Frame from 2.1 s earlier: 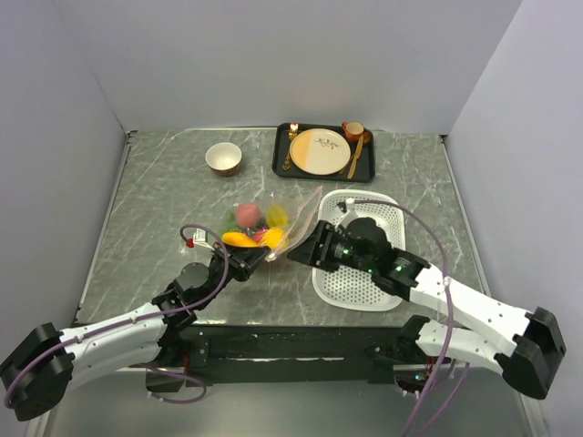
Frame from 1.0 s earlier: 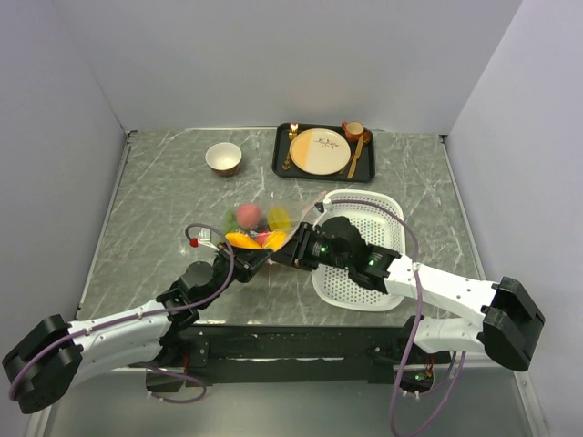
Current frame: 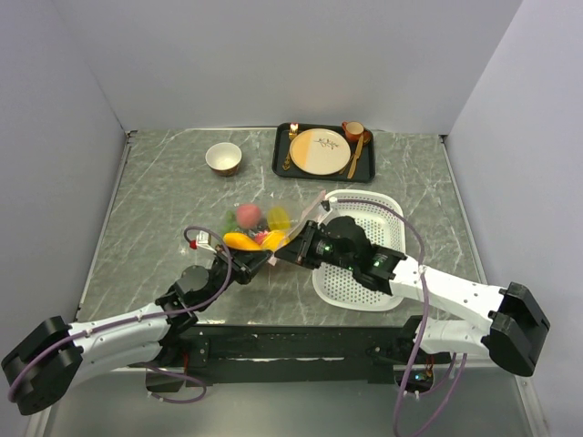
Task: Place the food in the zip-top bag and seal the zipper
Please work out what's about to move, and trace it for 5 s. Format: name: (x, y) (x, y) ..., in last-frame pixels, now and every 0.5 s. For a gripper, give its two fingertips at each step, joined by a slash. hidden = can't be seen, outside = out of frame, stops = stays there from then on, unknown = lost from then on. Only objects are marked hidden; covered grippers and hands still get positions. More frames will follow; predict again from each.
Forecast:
robot's left gripper: (271, 251)/(271, 251) (269, 254)/(269, 254) (265, 257)/(265, 257) (263, 259)/(263, 259) (259, 263)/(259, 263) (255, 264)/(255, 264) (254, 266)/(254, 266) (253, 268)/(253, 268) (256, 264)/(256, 264) (255, 259)/(255, 259) (256, 258)/(256, 258)
robot's right gripper: (277, 252)/(278, 252) (284, 244)/(285, 245) (295, 236)/(296, 237) (304, 232)/(306, 232) (317, 225)/(318, 226) (324, 221)/(326, 222) (329, 219)/(330, 220) (327, 218)/(328, 219) (324, 202)/(326, 203) (324, 203)/(342, 214) (327, 213)/(341, 222)

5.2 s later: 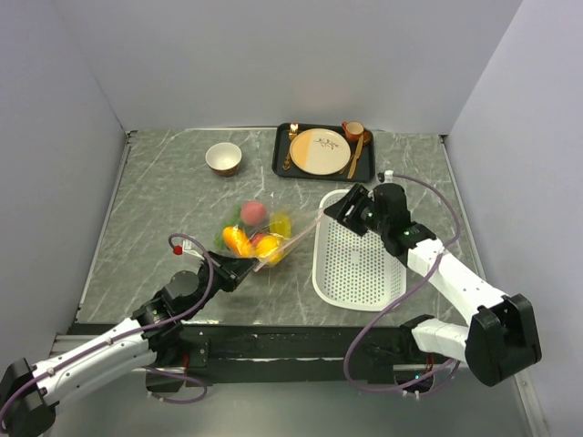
robot's left gripper: (256, 258)/(256, 258) (256, 259)/(256, 259) (256, 259)/(256, 259) (256, 259)/(256, 259) (255, 260)/(255, 260) (256, 261)/(256, 261) (256, 261)/(256, 261) (256, 261)/(256, 261) (254, 261)/(254, 261) (253, 263)/(253, 263) (248, 271)/(256, 255)
robot's right gripper: (326, 210)/(338, 219) (326, 204)/(334, 209) (325, 206)/(330, 210) (327, 208)/(329, 209) (326, 207)/(329, 209) (325, 207)/(328, 210) (324, 208)/(328, 211) (326, 212)/(327, 213) (325, 214)/(326, 215) (321, 213)/(323, 214) (326, 189)/(334, 195)

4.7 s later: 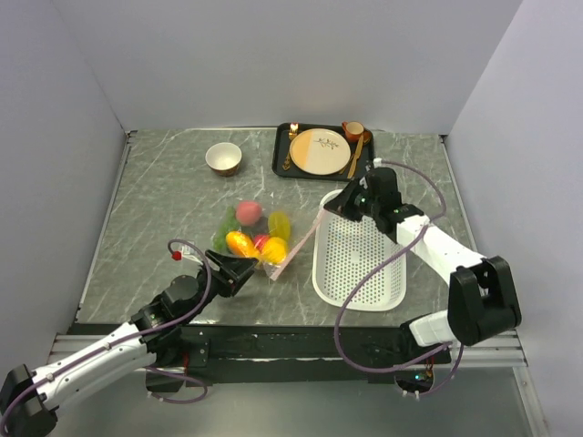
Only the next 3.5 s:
clear zip-top bag of toy food: (264, 232) (264, 232) (263, 232) (262, 231) (259, 229) (252, 233) (248, 235) (247, 236)
robot's left gripper: (252, 270)/(256, 259) (242, 267)/(252, 251) (234, 260)/(251, 246) (232, 261)/(251, 247) (226, 261)/(244, 247) (226, 261)/(246, 247) (242, 234)/(272, 231) (224, 191)/(255, 185)
robot's right gripper: (326, 206)/(328, 207) (324, 194)/(337, 202) (317, 221)/(330, 228) (303, 221)/(307, 223) (291, 214)/(293, 215) (278, 227)/(292, 226) (344, 203)/(375, 209) (387, 205)/(414, 220)

